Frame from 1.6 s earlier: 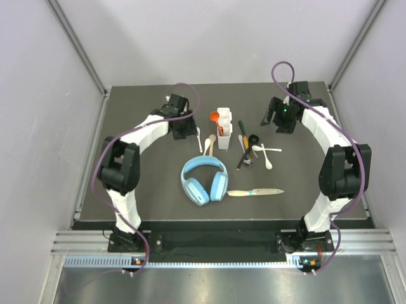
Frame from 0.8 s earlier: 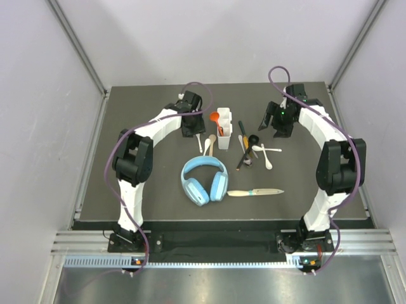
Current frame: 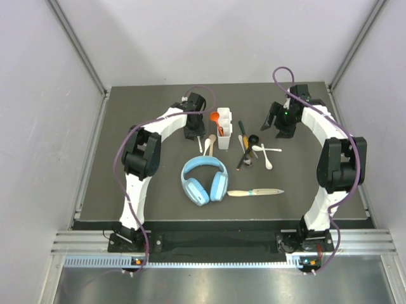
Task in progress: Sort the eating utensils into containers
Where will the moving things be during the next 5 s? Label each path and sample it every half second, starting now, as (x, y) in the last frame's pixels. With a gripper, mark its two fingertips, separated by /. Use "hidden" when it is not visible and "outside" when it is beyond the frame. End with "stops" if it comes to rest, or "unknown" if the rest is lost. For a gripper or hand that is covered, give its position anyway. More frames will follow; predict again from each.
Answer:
small white spoon: (199, 139) (197, 141) (195, 144) (195, 145) (193, 141) (189, 123) (200, 108) (223, 112) (228, 119) (227, 124) (227, 127)
robot's left gripper: (193, 138)/(201, 137) (196, 136)/(196, 136) (191, 142)/(198, 142) (195, 144)/(195, 144) (194, 142)/(194, 142) (185, 128)/(185, 128) (194, 106)/(194, 106) (225, 112)/(225, 112) (224, 117)/(224, 117) (223, 120)/(223, 120) (220, 124)/(223, 124)

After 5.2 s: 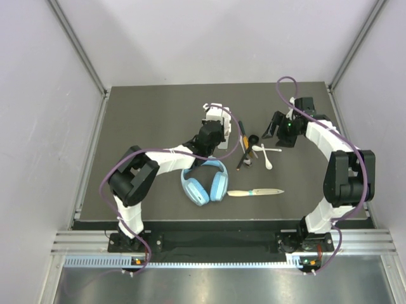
white plastic spoon: hidden (206, 150) (206, 150) (206, 150) (206, 150) (205, 151) (205, 153) (203, 155) (192, 153) (187, 152) (185, 154)
wooden spoon: (211, 146) (211, 146) (211, 146) (211, 146) (211, 146) (211, 146) (211, 146) (210, 147) (197, 149) (192, 148) (190, 148)
robot's left gripper: (218, 126)/(222, 126) (211, 120)/(220, 121) (181, 109)/(194, 107) (193, 137)/(205, 137) (196, 148)/(208, 149) (196, 150)/(208, 151) (206, 145)/(210, 145) (203, 149)/(207, 149) (190, 148)/(194, 148) (185, 146)/(189, 146) (180, 147)/(188, 147)

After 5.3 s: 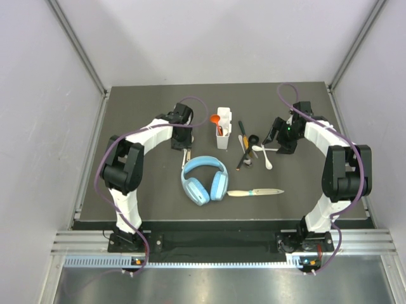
white plastic spoon: (185, 155) (185, 155) (184, 155) (184, 154) (183, 153) (181, 142) hidden hidden (228, 117) (229, 122) (228, 126)
robot's left gripper: (181, 149)/(188, 149) (179, 155)/(186, 155) (178, 155)/(184, 155) (183, 151)/(184, 151) (183, 152)/(183, 152) (181, 133)/(181, 133) (198, 117)/(198, 117) (213, 113)/(213, 113) (217, 107)/(217, 107) (221, 116)/(221, 116) (217, 126)/(221, 127)

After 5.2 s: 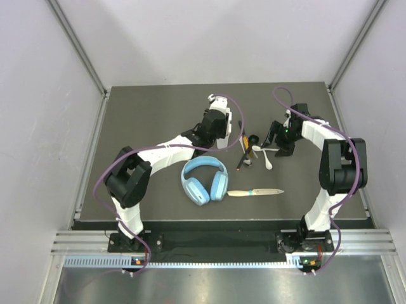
robot's left gripper: (214, 123)/(223, 125) (193, 106)/(203, 106) (185, 131)/(197, 131) (184, 141)/(196, 141) (185, 144)/(195, 144) (188, 143)/(190, 143) (190, 144)/(190, 144) (186, 137)/(190, 137) (180, 138)/(187, 138) (180, 143)/(187, 143) (182, 142)/(189, 142)
robot's right gripper: (262, 148)/(275, 155) (262, 148)/(275, 155) (262, 149)/(274, 156) (262, 150)/(274, 157) (261, 148)/(273, 155) (261, 146)/(273, 154) (261, 143)/(273, 151) (261, 143)/(273, 151) (261, 143)/(273, 151) (261, 142)/(273, 149) (263, 127)/(275, 134)

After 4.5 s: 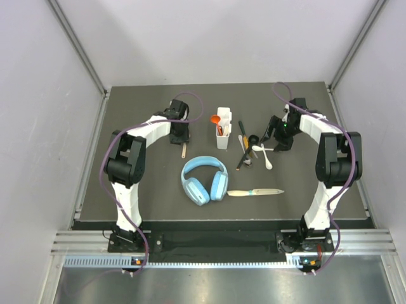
wooden spoon: (185, 145) (185, 145) (190, 143) (195, 143) (195, 143) (198, 143) (201, 143) (202, 143) stops
robot's left gripper: (180, 143)/(187, 143) (182, 142)/(188, 142) (188, 139)/(189, 139) (189, 140)/(194, 139) (192, 141)/(197, 141) (196, 143)/(201, 142) (200, 141)/(200, 141) (199, 141)/(204, 141) (199, 141)/(205, 140) (204, 141)/(210, 141) (203, 139)/(209, 139)
robot's right gripper: (261, 142)/(273, 150) (263, 127)/(275, 134) stops

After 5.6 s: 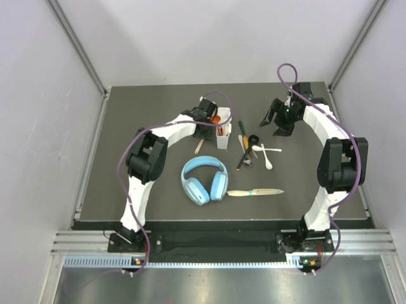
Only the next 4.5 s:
wooden spoon: (202, 142) (201, 142) (192, 144) (181, 146) (181, 146) (182, 146) (181, 143) (169, 138) (140, 132) (140, 132)
robot's left gripper: (200, 138)/(206, 139) (204, 139)/(205, 139) (190, 141)/(191, 141) (179, 144)/(179, 144) (176, 150)/(182, 150) (181, 151)/(181, 151) (181, 153)/(181, 153) (178, 140)/(178, 140) (173, 131)/(177, 131) (153, 126)/(159, 123)

